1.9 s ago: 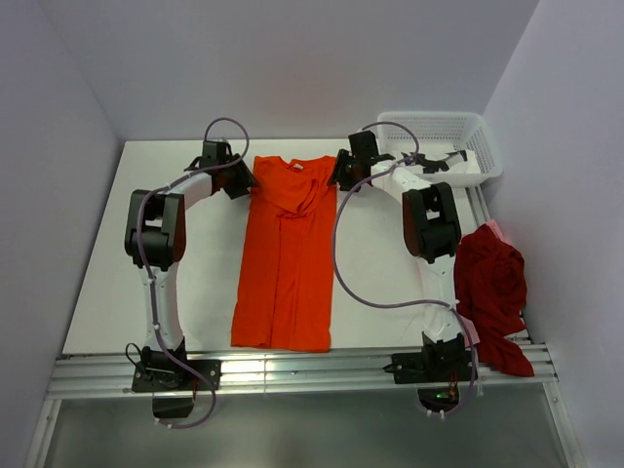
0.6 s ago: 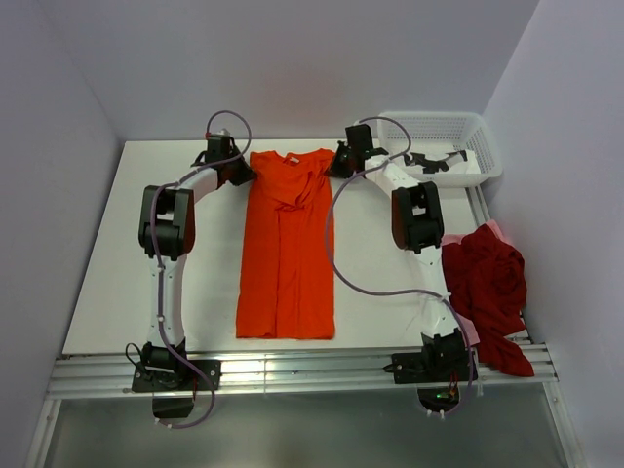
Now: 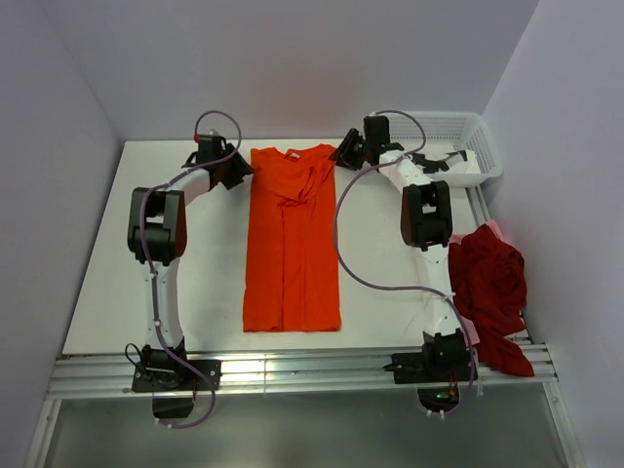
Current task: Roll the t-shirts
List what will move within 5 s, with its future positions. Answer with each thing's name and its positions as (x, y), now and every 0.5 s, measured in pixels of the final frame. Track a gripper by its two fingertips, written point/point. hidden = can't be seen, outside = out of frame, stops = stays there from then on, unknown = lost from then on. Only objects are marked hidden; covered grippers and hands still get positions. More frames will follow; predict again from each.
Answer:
orange t-shirt: (293, 242) (293, 242) (293, 242) (293, 242) (293, 242) (293, 242) (293, 242) (293, 242) (293, 239) (293, 232) (293, 224)
robot's left gripper: (243, 179)/(254, 170) (218, 198)/(237, 182) (223, 265)/(243, 253) (233, 304)/(250, 294) (230, 321)/(246, 310) (237, 325)/(249, 317) (243, 327)/(250, 323) (249, 326)/(249, 326) (258, 312)/(258, 312) (252, 296)/(252, 296) (250, 272)/(250, 272)
robot's right gripper: (329, 159)/(335, 164) (321, 169)/(330, 172) (337, 251)/(349, 252) (330, 307)/(344, 307) (331, 321)/(344, 322) (334, 327)/(345, 328) (334, 326)/(339, 327) (338, 327)/(338, 327) (330, 317)/(330, 317) (333, 294)/(333, 294) (333, 275)/(333, 275)

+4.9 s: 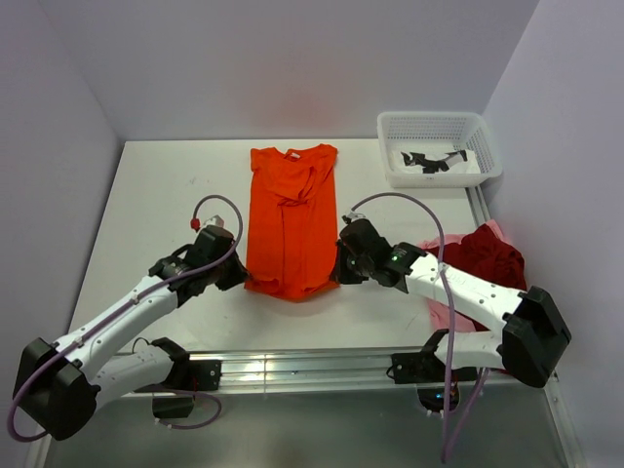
robot's left gripper: (250, 275)/(250, 275) (251, 262)/(251, 262) (250, 253)/(250, 253) (248, 249)/(248, 249) (250, 245)/(253, 244) (232, 236)/(246, 227) (235, 278)/(249, 270) (238, 280)/(250, 272) (239, 283)/(250, 276) (249, 280)/(249, 280) (253, 291)/(253, 291)
robot's right gripper: (332, 277)/(332, 277) (335, 264)/(335, 264) (338, 261)/(338, 261) (336, 255)/(336, 255) (334, 247)/(337, 247) (334, 229)/(349, 233) (336, 269)/(349, 273) (329, 278)/(337, 280) (334, 280)/(334, 280) (335, 281)/(335, 281) (342, 282)/(342, 282)

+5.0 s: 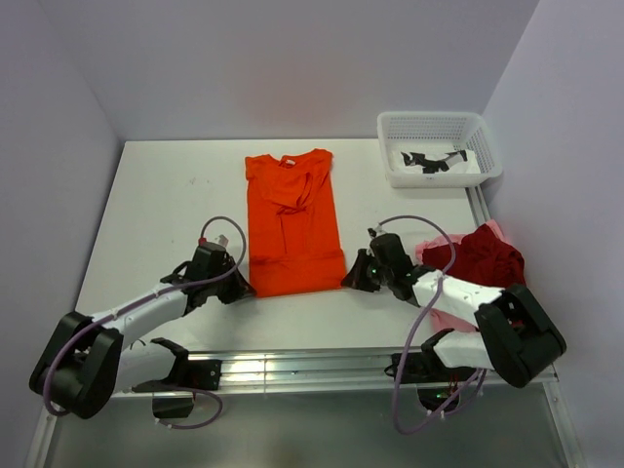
robot's left gripper: (254, 291)/(254, 291) (256, 290)/(256, 290) (248, 295)/(263, 288) (248, 297)/(260, 291) (238, 300)/(255, 290) (241, 300)/(254, 294) (249, 295)/(261, 290) (250, 298)/(261, 294) (257, 295)/(258, 295) (259, 290)/(259, 290) (250, 278)/(250, 278)
robot's right gripper: (343, 283)/(343, 283) (347, 283)/(348, 283) (341, 289)/(354, 289) (343, 287)/(355, 287) (343, 287)/(354, 287) (341, 285)/(351, 285) (342, 289)/(351, 288) (344, 289)/(348, 289) (344, 288)/(344, 288) (344, 289)/(344, 289) (338, 281)/(338, 281)

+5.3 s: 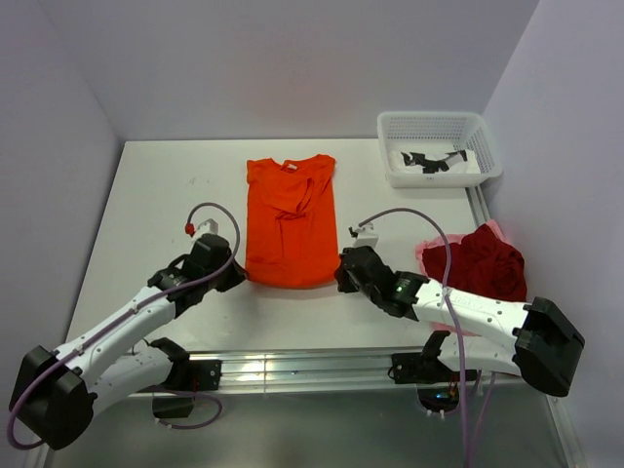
orange t-shirt: (292, 223) (289, 217) (289, 213) (290, 210) (290, 209) (290, 208) (290, 208) (290, 208) (297, 224) (300, 231) (300, 231)
robot's left gripper: (246, 273)/(246, 273) (241, 253)/(241, 253) (240, 240)/(240, 240) (245, 229)/(245, 229) (244, 224)/(244, 224) (233, 219)/(244, 211) (252, 223)/(258, 219) (249, 245)/(255, 242) (256, 260)/(262, 257) (248, 276)/(260, 271) (240, 283)/(259, 277)
robot's right gripper: (337, 273)/(337, 273) (334, 255)/(334, 255) (331, 240)/(331, 240) (335, 234)/(335, 234) (332, 222)/(332, 222) (331, 217)/(341, 218) (318, 220)/(321, 221) (328, 241)/(330, 242) (338, 257)/(339, 257) (344, 276)/(349, 278) (346, 284)/(361, 286)

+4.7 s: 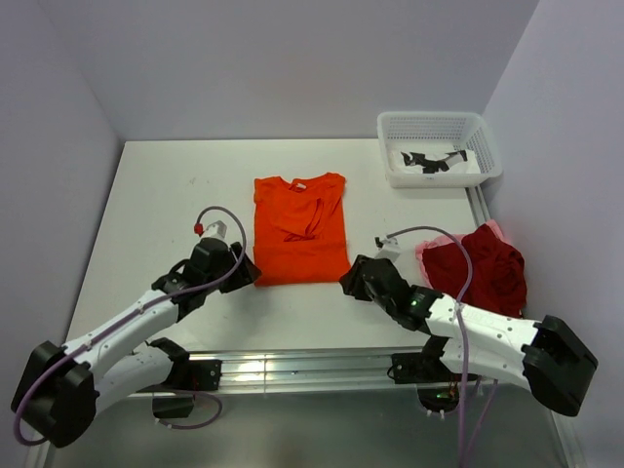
orange t-shirt: (300, 231) (300, 231) (300, 231) (300, 231) (300, 231) (300, 231) (300, 231) (300, 232) (300, 235) (299, 237) (301, 246)
robot's left gripper: (244, 278)/(260, 271) (238, 288)/(260, 280) (247, 287)/(270, 279) (254, 285)/(280, 278) (247, 289)/(267, 281) (248, 286)/(264, 281) (250, 281)/(265, 277) (253, 280)/(263, 277) (257, 281)/(260, 280) (258, 285)/(258, 285) (257, 296)/(257, 296)
robot's right gripper: (342, 278)/(352, 281) (344, 285)/(360, 287) (346, 285)/(366, 287) (349, 287)/(368, 290) (351, 288)/(366, 290) (346, 282)/(361, 283) (339, 277)/(350, 277) (341, 276)/(348, 276) (340, 276)/(346, 276) (343, 278)/(343, 278) (345, 289)/(345, 289)

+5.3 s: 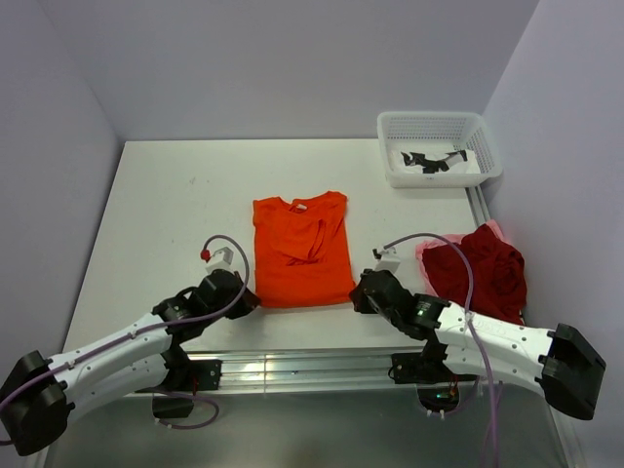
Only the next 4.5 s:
orange t-shirt: (302, 253) (302, 247) (301, 241) (302, 240) (302, 238) (303, 240) (304, 242) (303, 249) stops
robot's left gripper: (259, 299)/(259, 299) (258, 286)/(258, 286) (253, 271)/(253, 271) (252, 256)/(252, 256) (254, 238)/(254, 238) (254, 240)/(254, 240) (254, 239)/(254, 239) (250, 239)/(258, 235) (224, 219)/(251, 204) (214, 252)/(236, 234)
robot's right gripper: (351, 294)/(351, 294) (351, 279)/(351, 279) (349, 265)/(349, 265) (347, 250)/(347, 250) (347, 236)/(347, 236) (343, 241)/(343, 241) (344, 250)/(344, 250) (342, 270)/(351, 271) (343, 256)/(371, 259) (332, 257)/(362, 254)

